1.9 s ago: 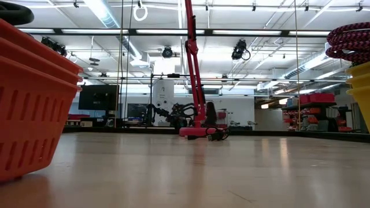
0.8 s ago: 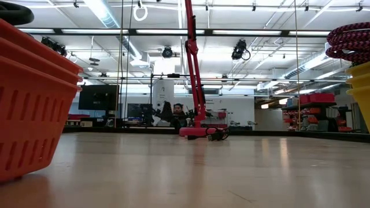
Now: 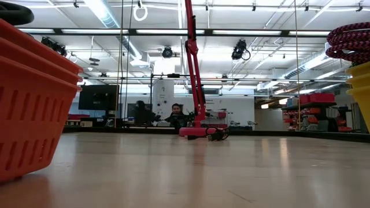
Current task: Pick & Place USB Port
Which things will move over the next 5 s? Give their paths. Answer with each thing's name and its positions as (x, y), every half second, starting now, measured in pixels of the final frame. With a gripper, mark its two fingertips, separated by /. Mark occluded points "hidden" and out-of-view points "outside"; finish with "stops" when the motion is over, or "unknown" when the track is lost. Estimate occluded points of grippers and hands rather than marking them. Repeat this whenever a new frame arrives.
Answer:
robot's right gripper: outside outside outside outside outside outside (324, 3)/(319, 14) (263, 39)/(264, 42) (227, 78)/(228, 80) (218, 114)/(219, 115) (215, 116)/(216, 116)

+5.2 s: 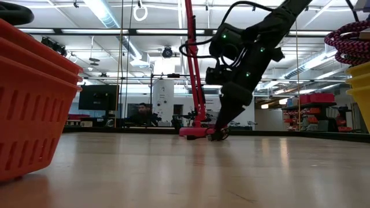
black USB cable: (210, 134) (210, 135) (214, 135) (216, 92) hidden hidden hidden hidden hidden hidden hidden
robot's right gripper: (217, 129)/(218, 128) (219, 141)/(220, 139) (221, 140)/(221, 140) (211, 87)/(211, 87) outside outside outside outside stops

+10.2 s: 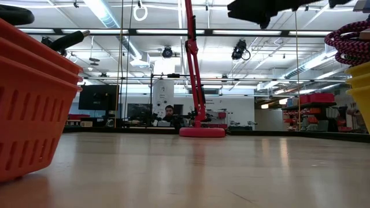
robot's left gripper: outside outside (90, 50)/(91, 50) (86, 75)/(87, 74) (85, 89)/(85, 89) (83, 94)/(83, 94) (97, 62)/(97, 60) stops
robot's right gripper: (228, 8)/(229, 15) (231, 16)/(230, 23) (236, 47)/(235, 54) (232, 68)/(232, 76) (232, 67)/(233, 75) (242, 31)/(241, 40) outside outside outside outside/(298, 6) (291, 21)/(287, 29)

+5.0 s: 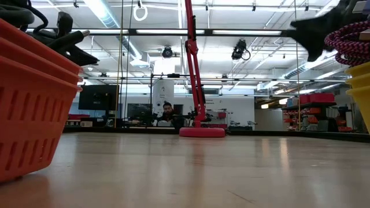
robot's left gripper: (97, 60)/(98, 58) (90, 35)/(89, 33) (86, 47)/(84, 46) (94, 57)/(93, 56) (95, 54)/(94, 53) stops
robot's right gripper: (291, 21)/(287, 29) (282, 60)/(282, 64) stops

